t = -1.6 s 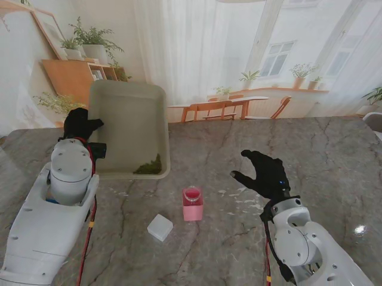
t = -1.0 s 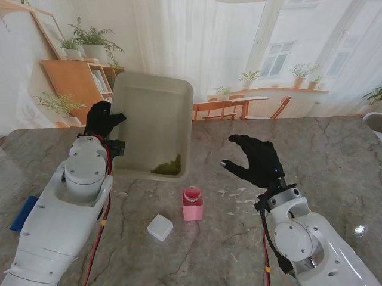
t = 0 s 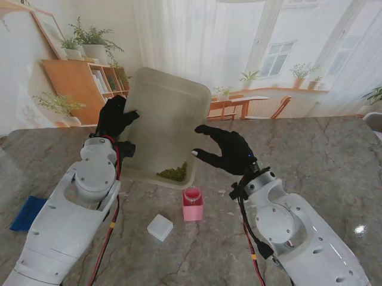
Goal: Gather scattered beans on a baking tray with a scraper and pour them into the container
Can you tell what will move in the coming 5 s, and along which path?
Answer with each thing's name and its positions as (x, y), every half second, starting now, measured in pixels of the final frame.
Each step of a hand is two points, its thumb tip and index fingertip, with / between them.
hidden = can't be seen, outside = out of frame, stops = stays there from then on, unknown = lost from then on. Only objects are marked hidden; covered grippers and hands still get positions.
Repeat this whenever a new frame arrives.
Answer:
beige baking tray: (164, 127) (167, 126) (169, 125) (172, 125) (173, 125) (174, 125) (175, 126) (174, 126) (176, 125) stops
left robot hand: (138, 113)/(126, 101) (141, 112)/(128, 100) (143, 111)/(131, 99) (145, 111)/(133, 98) (147, 110)/(135, 97) (148, 111)/(136, 98) (148, 111)/(137, 98) (147, 110)/(136, 97) (149, 109)/(137, 97) stops
right robot hand: (193, 152)/(195, 129) (192, 153)/(194, 131) (191, 154)/(193, 132) (190, 155)/(192, 134) (190, 156)/(193, 135) (190, 158)/(193, 137) (190, 160)/(192, 138) (187, 164)/(189, 142) (189, 164)/(190, 141) stops

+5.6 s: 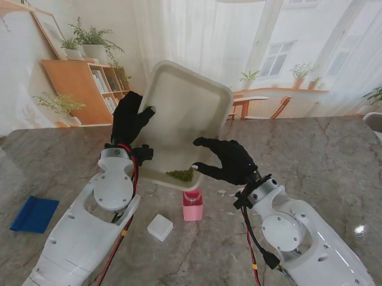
left robot hand: (154, 109)/(142, 97) (155, 108)/(143, 96) (156, 108)/(145, 95) (157, 107)/(145, 95) (158, 107)/(146, 94) (159, 107)/(148, 95) (160, 109)/(149, 96) (162, 110)/(150, 97) (161, 111)/(150, 98) stops

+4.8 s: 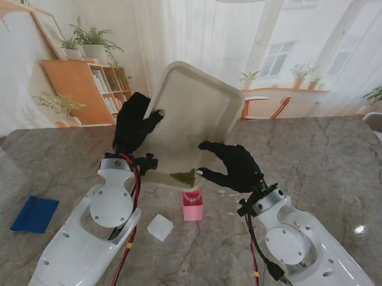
beige baking tray: (185, 126) (186, 126) (186, 126) (188, 127) (189, 127) (189, 127) (189, 128) (190, 129) (190, 130) (191, 131) (193, 133)
pile of green beans: (186, 178) (187, 179) (187, 177) (187, 177) (188, 176) (189, 178) (189, 180) (189, 180) (189, 181) (190, 182) (192, 196)
left robot hand: (162, 113)/(150, 99) (163, 114)/(152, 100) (164, 114)/(152, 101) (166, 115)/(154, 102) (167, 116)/(154, 102) (168, 117)/(155, 103) (168, 118)/(155, 104) (168, 119)/(156, 105) (168, 121)/(156, 106) (169, 122)/(157, 107) (171, 125)/(159, 107)
right robot hand: (197, 172)/(199, 147) (197, 172)/(199, 147) (197, 173)/(199, 147) (197, 174)/(199, 149) (197, 175)/(199, 150) (196, 178)/(198, 152) (197, 179)/(198, 153) (197, 180)/(199, 154) (198, 181)/(199, 155) stops

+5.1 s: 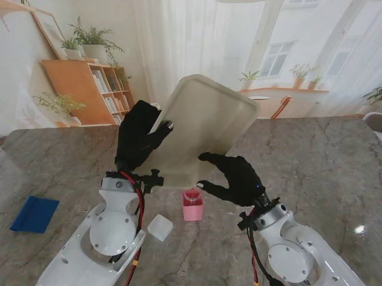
beige baking tray: (193, 133) (193, 133) (188, 125) (177, 119) (158, 122) (139, 125) (126, 138) (123, 152) (123, 161) stops
left robot hand: (171, 125)/(159, 107) (171, 126)/(159, 107) (164, 113)/(152, 99) (151, 105)/(138, 92) (134, 110)/(121, 99) (117, 115)/(104, 105) (106, 129)/(95, 120) (102, 144)/(91, 135) (103, 155)/(91, 147) (102, 156)/(90, 148) (104, 152)/(93, 146)
right robot hand: (198, 184)/(199, 157) (197, 185)/(198, 158) (195, 181)/(197, 155) (193, 173)/(196, 148) (202, 167)/(206, 145) (210, 162)/(216, 142) (217, 167)/(222, 148) (218, 172)/(224, 153) (217, 174)/(223, 156) (217, 176)/(223, 158) (217, 177)/(223, 160)

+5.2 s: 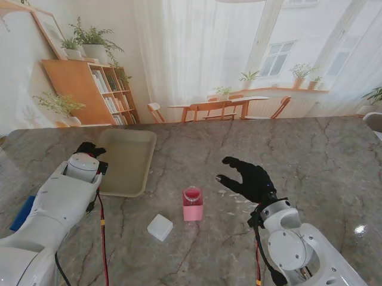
left robot hand: (105, 151)/(94, 145) (112, 147)/(97, 140) (115, 148)/(99, 137) (113, 150)/(101, 132) (116, 145)/(107, 121) (129, 148)/(124, 119) (136, 158)/(129, 131) (143, 169)/(134, 143) (146, 175)/(136, 150) (144, 175)/(134, 150) (142, 175)/(132, 150)
right robot hand: (217, 178)/(223, 161) (217, 179)/(223, 163) (217, 181)/(223, 165) (217, 182)/(223, 166) (218, 183)/(224, 167) (218, 187)/(223, 169) (213, 197)/(216, 171) (207, 207)/(209, 172) (201, 213)/(200, 174) (194, 215)/(190, 179) (190, 213)/(186, 184)

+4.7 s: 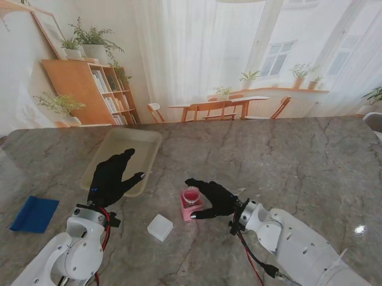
pink container: (192, 204) (190, 203) (190, 200) (195, 196) (212, 189) (219, 187) (219, 188) stops
white square lid: (160, 228) (160, 228) (160, 228) (160, 228) (160, 228) (160, 228) (160, 228) (161, 228) (161, 226) (160, 223) (161, 211)
left robot hand: (144, 175)/(134, 150) (141, 175)/(131, 151) (139, 175)/(129, 150) (142, 180)/(134, 155) (159, 210)/(160, 182) (159, 234)/(172, 204) (157, 242)/(175, 213) (158, 241)/(176, 218) (159, 240)/(175, 218) (160, 238)/(173, 213) (163, 227)/(173, 200)
right robot hand: (192, 216)/(186, 182) (188, 212)/(186, 185) (187, 210)/(188, 182) (190, 208)/(194, 178) (205, 202)/(210, 174) (211, 201)/(217, 173) stops

